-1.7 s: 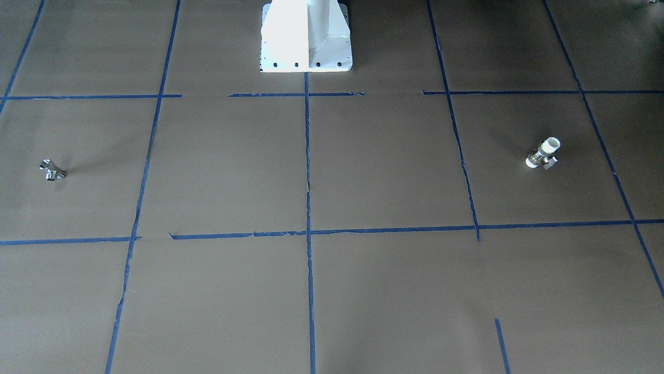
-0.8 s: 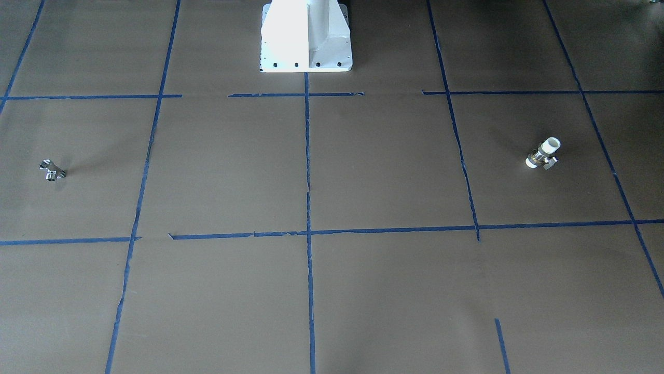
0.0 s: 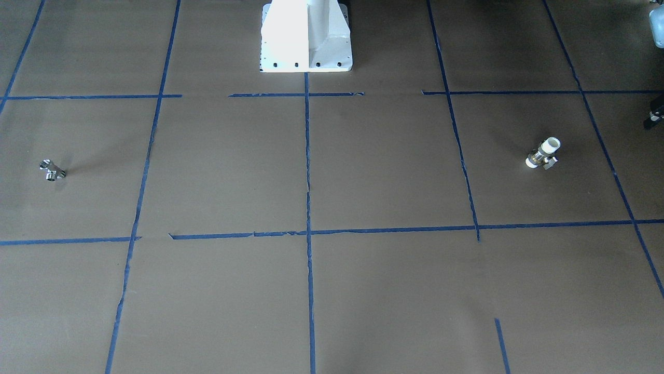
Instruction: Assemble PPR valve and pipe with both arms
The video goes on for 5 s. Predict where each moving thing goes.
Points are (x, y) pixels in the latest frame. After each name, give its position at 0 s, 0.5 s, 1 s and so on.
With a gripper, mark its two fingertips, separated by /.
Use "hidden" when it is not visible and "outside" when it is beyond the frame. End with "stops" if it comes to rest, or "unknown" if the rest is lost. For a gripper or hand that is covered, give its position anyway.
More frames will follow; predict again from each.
white PPR valve: (543, 153) (543, 153) (543, 153) (542, 153) (542, 154) (539, 153) (530, 141) (482, 132) (414, 125) (353, 130) (308, 158)
robot's left gripper: outside/(645, 129) (618, 146)/(582, 142) (575, 150)/(541, 148) (565, 150)/(532, 147) (553, 151)/(538, 150) (552, 150)/(539, 149) (546, 140)/(532, 139) (506, 120)/(490, 120) (397, 112)/(382, 114) (326, 147)/(312, 150) (316, 155)/(303, 159)

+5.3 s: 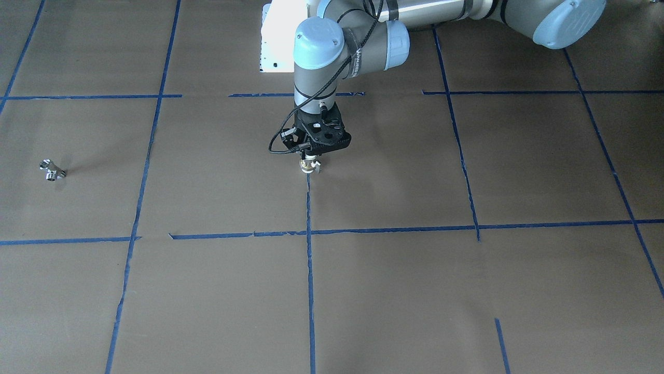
robot's left gripper: (318, 155)/(303, 159) (326, 148)/(290, 156) (360, 138)/(324, 138) (455, 141)/(416, 135) (601, 152)/(559, 140) outside/(663, 121) outside stops
robot's right gripper: outside outside outside outside outside outside (47, 156)/(4, 162) (70, 164)/(31, 171) (69, 167)/(30, 173) (66, 168)/(38, 172) (60, 169)/(48, 172)

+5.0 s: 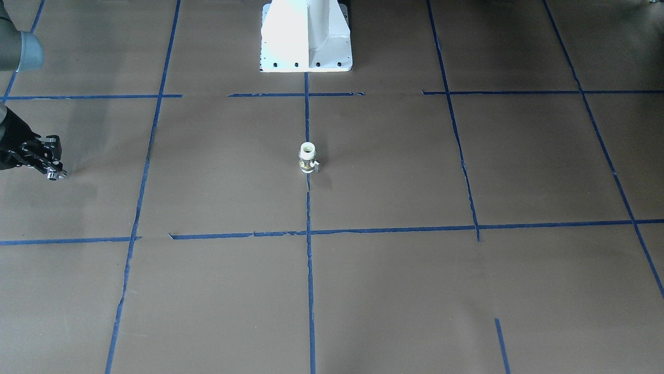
chrome pipe fitting: (53, 169) (81, 175) (109, 180) (215, 151) (291, 132) (304, 131) (308, 133) (307, 137) stops
robot's right gripper: (60, 169)/(48, 172) (87, 174)/(74, 176) (153, 176)/(140, 177) (250, 154)/(237, 151) (305, 130)/(293, 126) (314, 133)/(303, 129) (310, 141)/(299, 136) stops

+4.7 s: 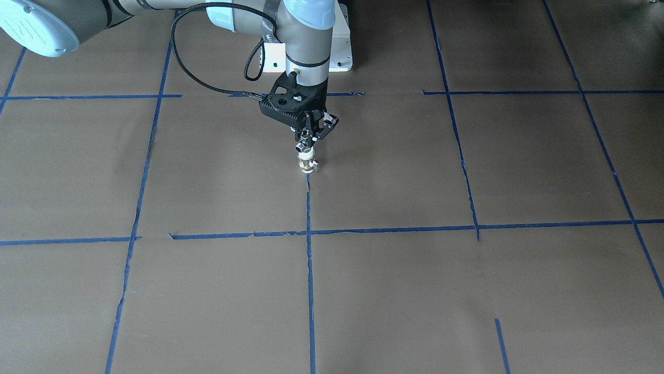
robot's left gripper: outside outside outside outside outside outside outside outside outside outside/(663, 96) outside/(663, 96)
robot's right gripper: (310, 144)/(299, 139) (310, 143)/(299, 139) (313, 145)/(295, 137) (320, 146)/(284, 133) (284, 165)/(243, 155) (160, 207)/(113, 202) (21, 211)/outside outside outside outside outside

